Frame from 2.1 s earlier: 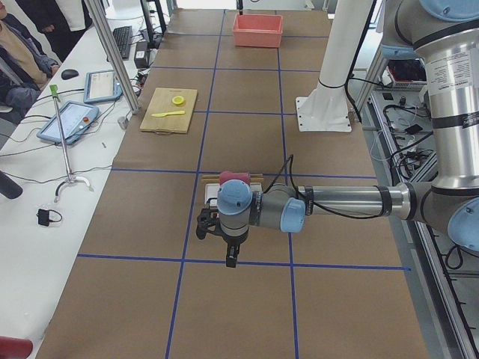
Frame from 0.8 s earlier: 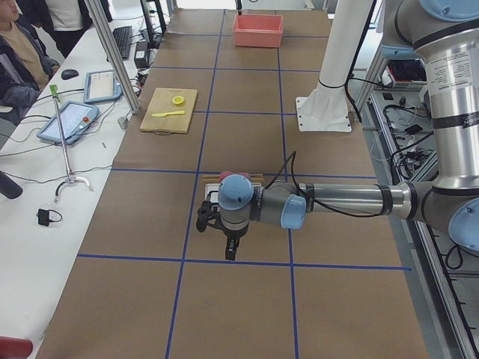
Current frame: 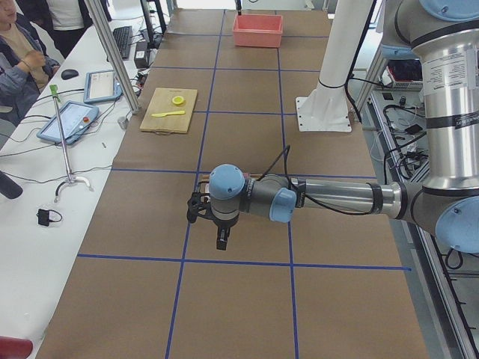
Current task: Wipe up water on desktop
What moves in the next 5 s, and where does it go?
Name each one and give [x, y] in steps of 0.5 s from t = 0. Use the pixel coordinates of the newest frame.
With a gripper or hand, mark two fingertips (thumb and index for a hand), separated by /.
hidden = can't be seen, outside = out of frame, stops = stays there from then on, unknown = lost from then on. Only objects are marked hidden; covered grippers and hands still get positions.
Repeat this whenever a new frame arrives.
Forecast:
red cloth: [235, 187] hidden [235, 187] [235, 187] [235, 187] [235, 187] [231, 162] [226, 137] [224, 112] [227, 87] [228, 74]
hand (seated person) on the left: [40, 52]/[46, 57] [13, 20]/[18, 22] [12, 17]/[19, 19] [27, 47]/[32, 49] [44, 81]/[47, 85] outside outside outside outside outside outside
robot's left gripper: [223, 244]/[227, 219] [219, 234]/[225, 209] [217, 210]/[221, 186] [220, 192]/[222, 171] [230, 190]/[230, 173] [232, 185]/[232, 176] [232, 179]/[232, 176] [232, 153]/[232, 152] [224, 99]/[224, 98] [224, 73]/[224, 72] [228, 66]/[228, 65]
robot's right gripper: [241, 16]/[239, 11] [240, 16]/[238, 11] [236, 15]/[233, 10] [235, 15]/[233, 10] [237, 16]/[234, 11] [237, 16]/[235, 11] [237, 16]/[235, 11] [237, 15]/[234, 11] [236, 17]/[231, 13] [236, 25]/[229, 23] [232, 46]/[224, 44]

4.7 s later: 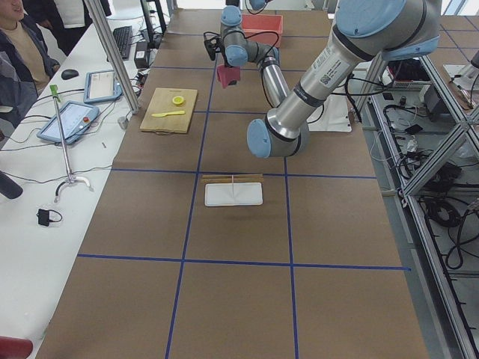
red cloth: [228, 76] [229, 73] [229, 71] [229, 69] [232, 67] [235, 65] [238, 64] hidden hidden hidden hidden
robot's left gripper: [227, 67]/[227, 66] [227, 66]/[227, 65] [227, 64]/[226, 63] [228, 60]/[227, 59] [228, 58]/[227, 57] [227, 56]/[226, 55] [226, 65]/[218, 51] [219, 77]/[211, 60] [210, 83]/[203, 65] [205, 83]/[199, 65] [205, 82]/[199, 63]
robot's right gripper: [234, 33]/[227, 31] [233, 54]/[224, 52] [239, 66]/[229, 62] [240, 70]/[232, 65] [239, 69]/[233, 66] [237, 66]/[237, 65] [246, 63]/[245, 62] [259, 80]/[259, 80] [265, 88]/[265, 88] [253, 69]/[253, 68] [250, 80]/[250, 79]

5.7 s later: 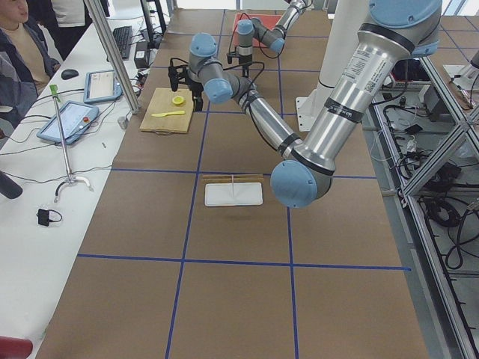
red cloth: hidden hidden hidden [242, 47] [244, 24] [253, 12] [256, 19] [259, 26] [261, 31] stops
robot's left gripper: [195, 110]/[192, 91] [183, 137]/[184, 116] [171, 155]/[175, 135] [161, 170]/[169, 149] [165, 185]/[173, 163] [167, 187]/[174, 165] [170, 188]/[177, 166] [189, 215]/[197, 192] [225, 242]/[231, 217] [233, 250]/[238, 224] [230, 246]/[236, 220]
robot's right gripper: [246, 87]/[246, 86] [246, 64]/[246, 64] [251, 66]/[251, 66] [245, 48]/[244, 48] [250, 20]/[250, 20] [261, 10]/[260, 10] [265, 12]/[263, 8] [259, 13]/[256, 7] [250, 12]/[247, 7] [250, 10]/[247, 5] [254, 11]/[250, 5]

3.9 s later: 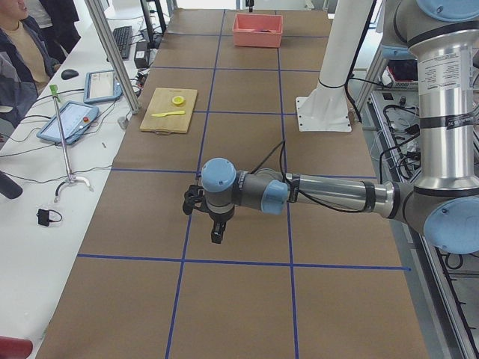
hand (seated person) on the left: outside outside outside outside outside outside outside [41, 79]/[47, 84] [46, 83]/[52, 87] [50, 86]/[56, 91] [45, 86]/[50, 91]
hand (seated person) on the right: [55, 68]/[56, 73] [55, 68]/[56, 73] [55, 68]/[56, 73] [55, 68]/[56, 73] [55, 68]/[56, 73] [55, 68]/[56, 73] [55, 68]/[56, 73] [55, 69]/[56, 73] [56, 83]/[59, 87] [57, 96]/[60, 100] [52, 94]/[55, 99]
robot's left gripper: [219, 238]/[226, 214] [233, 250]/[238, 225] [231, 247]/[236, 222] [230, 244]/[236, 219] [229, 247]/[235, 222] [228, 246]/[234, 221] [226, 242]/[234, 218] [224, 233]/[232, 209] [221, 230]/[231, 207] [223, 232]/[232, 208] [224, 234]/[232, 210]

